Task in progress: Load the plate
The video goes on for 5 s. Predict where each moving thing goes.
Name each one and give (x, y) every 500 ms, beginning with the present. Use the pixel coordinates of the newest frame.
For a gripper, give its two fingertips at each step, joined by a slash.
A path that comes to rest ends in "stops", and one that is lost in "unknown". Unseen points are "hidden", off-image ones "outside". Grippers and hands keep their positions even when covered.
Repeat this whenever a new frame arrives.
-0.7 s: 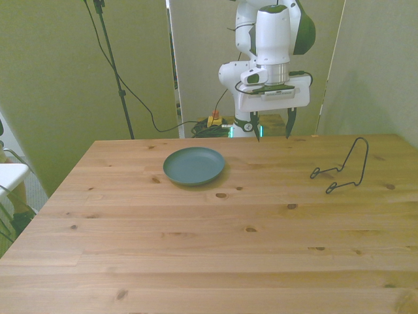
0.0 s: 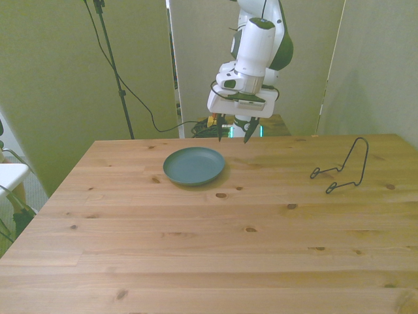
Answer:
teal plate: (194, 166) (194, 166) (194, 166) (192, 167) (188, 168) (185, 171) (182, 172) (186, 163) (216, 141) (261, 113) (283, 111)
robot gripper: (219, 141)/(245, 143) (209, 147)/(230, 148) (198, 153)/(216, 152) (197, 159)/(214, 154) (193, 160)/(207, 154) (194, 160)/(201, 158) (196, 161)/(199, 160) (203, 152)/(206, 150) (232, 126)/(234, 124) (271, 92)/(274, 90) (290, 85)/(292, 83)

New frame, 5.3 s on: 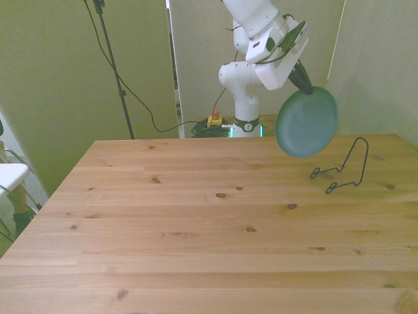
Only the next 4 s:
teal plate: (306, 122) (336, 123) (342, 129) (347, 135) (352, 141) (353, 147) (354, 151) (356, 154) (354, 155)
robot gripper: (310, 94)/(312, 92) (334, 96)/(336, 93) (339, 101)/(341, 99) (344, 107)/(346, 104) (349, 113)/(351, 110) (351, 118)/(353, 116) (351, 121)/(353, 119) (351, 125)/(353, 122) (355, 117)/(357, 106)

